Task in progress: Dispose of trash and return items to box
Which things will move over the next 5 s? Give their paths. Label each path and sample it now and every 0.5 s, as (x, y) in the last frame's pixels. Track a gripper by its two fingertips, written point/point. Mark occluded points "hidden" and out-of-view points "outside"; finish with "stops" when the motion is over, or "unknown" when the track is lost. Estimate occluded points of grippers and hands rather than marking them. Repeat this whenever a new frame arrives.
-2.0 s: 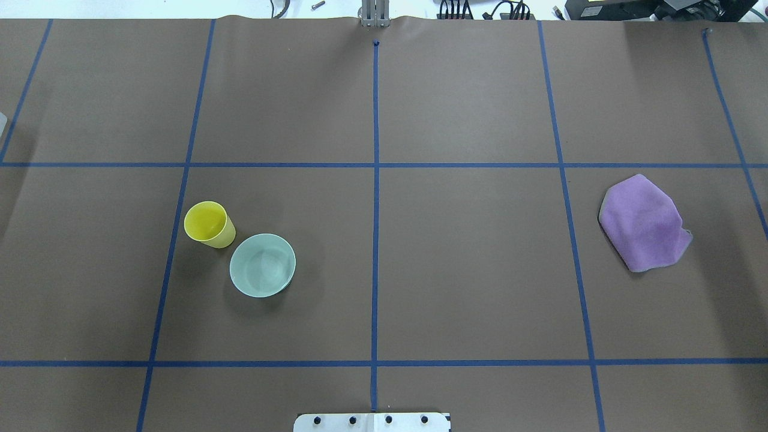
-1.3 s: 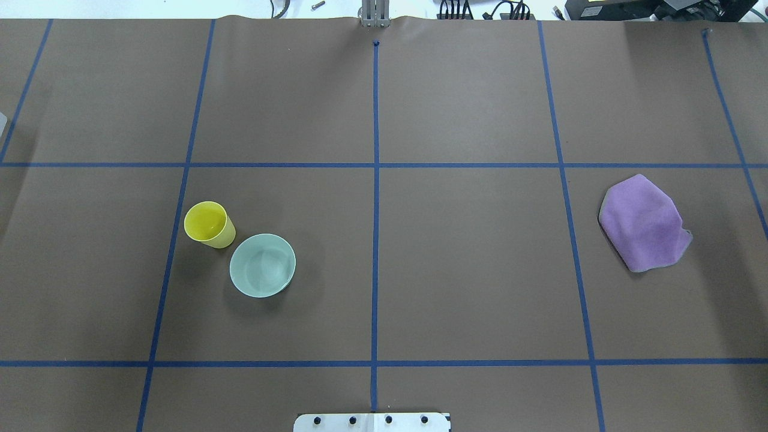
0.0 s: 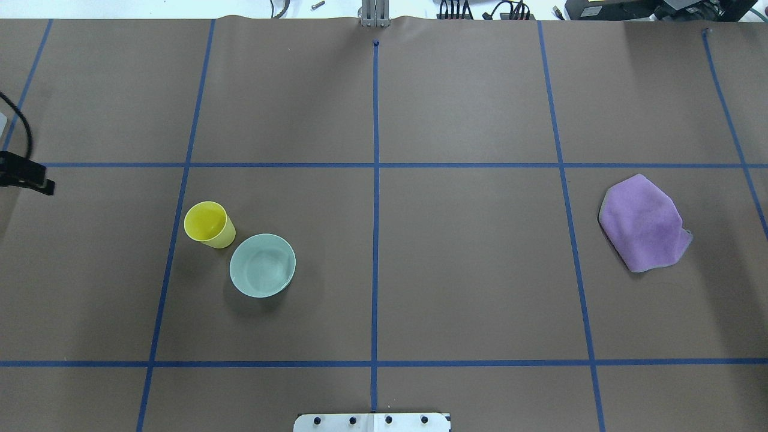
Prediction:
yellow cup: (210, 224) (210, 224) (210, 224) (210, 224) (201, 212) (187, 191) (174, 173) hidden hidden hidden hidden
purple cloth: (643, 223) (643, 223) (643, 223) (643, 223) (643, 223) (643, 223) (643, 223) (643, 223) (643, 223) (658, 214) (676, 204)
robot's left gripper: outside/(50, 189) (107, 212)/(158, 209) (138, 212)/(187, 209) (155, 225)/(201, 224) (175, 230)/(198, 229) (191, 229)/(193, 229) (137, 169)/(138, 169) outside outside outside outside
robot's right gripper: outside outside outside outside outside outside outside (700, 199)/(740, 197) (642, 205)/(680, 207) (643, 217)/(667, 217) (670, 202)/(671, 202)

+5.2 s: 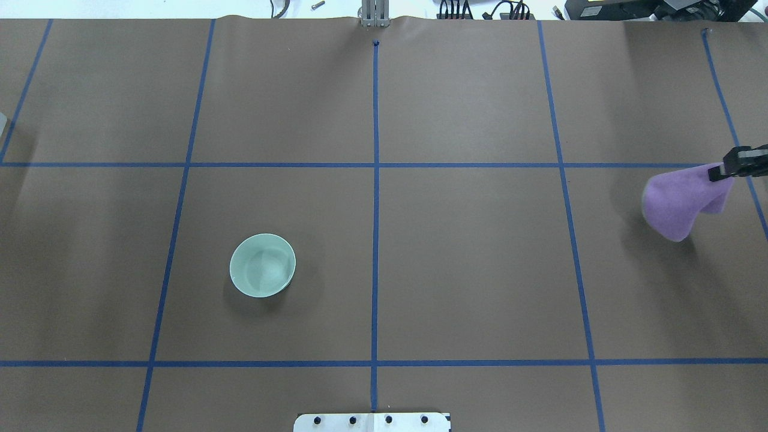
purple cloth: (684, 199) (763, 184) hidden hidden hidden hidden hidden hidden hidden hidden hidden
robot's left gripper: outside outside outside outside outside outside outside outside/(11, 84) (70, 181)/(125, 164) (166, 264)/(217, 247) (199, 275)/(243, 260)
robot's right gripper: (706, 183)/(707, 183) outside outside outside outside outside outside outside outside outside outside

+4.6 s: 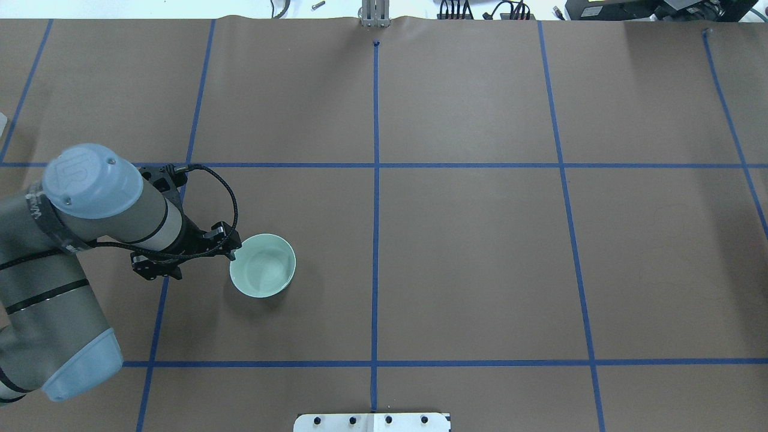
pale green bowl: (263, 265) (263, 265) (263, 265) (263, 255) (185, 200) (38, 150) hidden hidden hidden hidden hidden
robot's left gripper: (180, 271)/(228, 255) (203, 275)/(245, 262) (220, 278)/(241, 271) (238, 275)/(239, 274) (167, 207)/(169, 207) outside outside outside outside outside outside

